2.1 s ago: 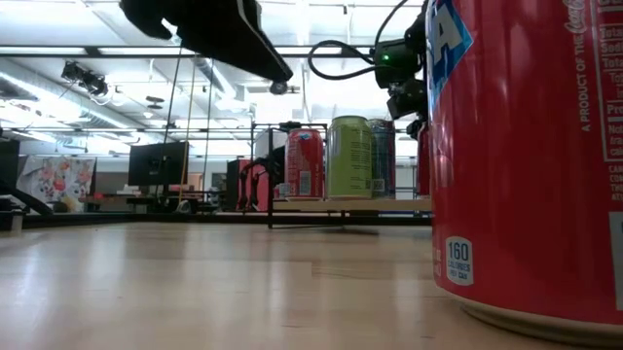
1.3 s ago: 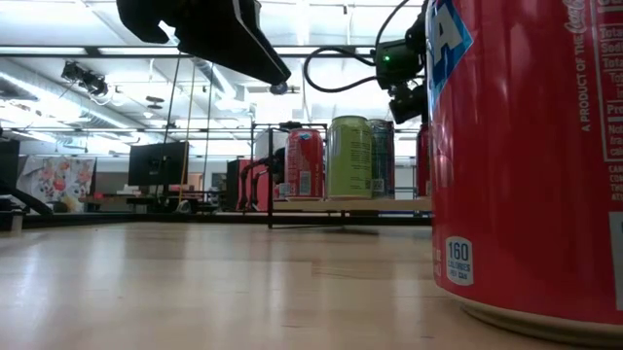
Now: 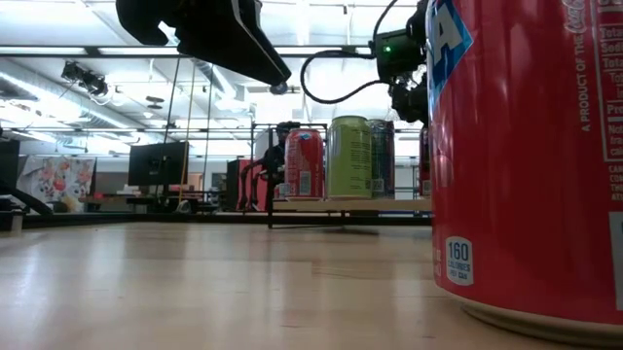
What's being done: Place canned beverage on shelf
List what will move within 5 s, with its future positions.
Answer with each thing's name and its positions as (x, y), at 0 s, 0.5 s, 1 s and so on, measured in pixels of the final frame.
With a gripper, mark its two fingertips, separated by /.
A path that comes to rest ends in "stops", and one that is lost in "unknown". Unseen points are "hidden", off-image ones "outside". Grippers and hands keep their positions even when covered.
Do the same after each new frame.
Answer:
robot's left gripper: (290, 75)/(281, 79) (289, 76)/(282, 79) (288, 59)/(271, 39) outside outside outside outside outside (305, 2)/outside (294, 25)/outside (238, 96)/(226, 84)
robot's right gripper: (452, 153)/(471, 158) (452, 107)/(466, 116) (445, 41)/(450, 65) outside/(435, 13) outside outside outside outside outside/(552, 97) (506, 100)/(454, 116) (421, 91)/(407, 108)

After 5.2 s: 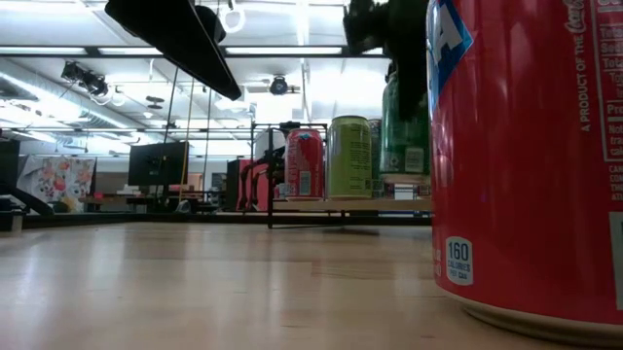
dark green soda can: (409, 127) (400, 140) (399, 145) (399, 148) stops
robot's left gripper: (238, 96)/(226, 84) (240, 94)/(229, 81) (240, 94)/(229, 81) (240, 94)/(229, 81) (240, 94)/(229, 81) (240, 94)/(229, 80) (240, 95)/(230, 80) (240, 95)/(230, 80) (238, 95)/(231, 78) (237, 46)/outside (215, 28)/outside
robot's right gripper: (408, 102)/(405, 116) (390, 121)/(399, 130) (387, 124)/(395, 136) (400, 133)/(393, 141) (409, 134)/(396, 144) (415, 140)/(399, 148) (419, 137)/(403, 145) (407, 95)/(397, 106) (423, 9)/(397, 48) outside outside

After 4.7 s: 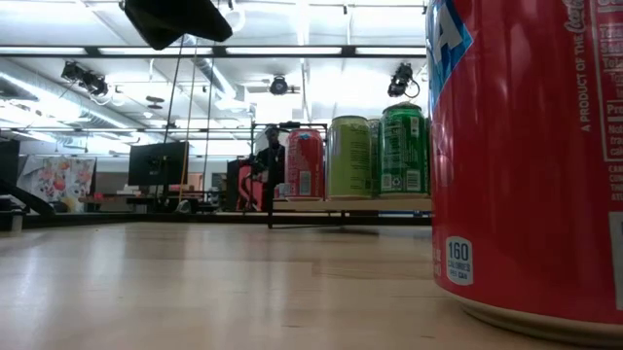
red Fanta can: (545, 151) (546, 151) (544, 150) (510, 135) (477, 78) (457, 44) (485, 89) (500, 124) (506, 150) stops
robot's left gripper: (228, 34)/outside (213, 28)/outside (208, 36)/outside stops
robot's right gripper: outside outside outside/(450, 60) (581, 61)/(451, 116) (493, 2)/(440, 47) outside/(447, 28) (491, 61)/(482, 76) (501, 104)/(506, 110) (507, 137)/(512, 139) (505, 136)/(511, 141) (509, 126)/(517, 134)

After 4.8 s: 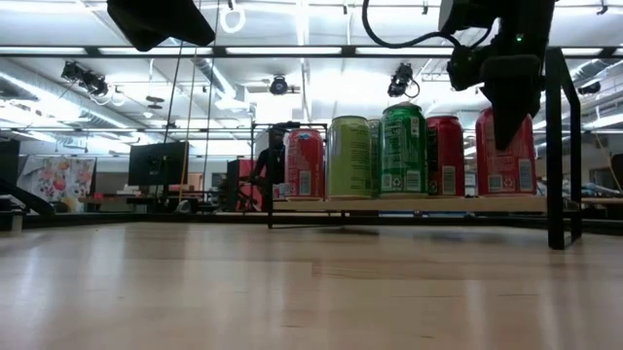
robot's left gripper: (208, 36)/outside (210, 35)/outside (244, 26)/outside outside (239, 25)/(229, 6) (215, 60)/(207, 44) (193, 88)/(188, 76) (179, 109)/(174, 100) (166, 127)/(160, 116) stops
robot's right gripper: (508, 135)/(515, 141) (496, 88)/(505, 103) outside/(490, 35) outside outside outside/(503, 8) outside/(510, 30) outside/(519, 27) outside/(542, 5) outside outside

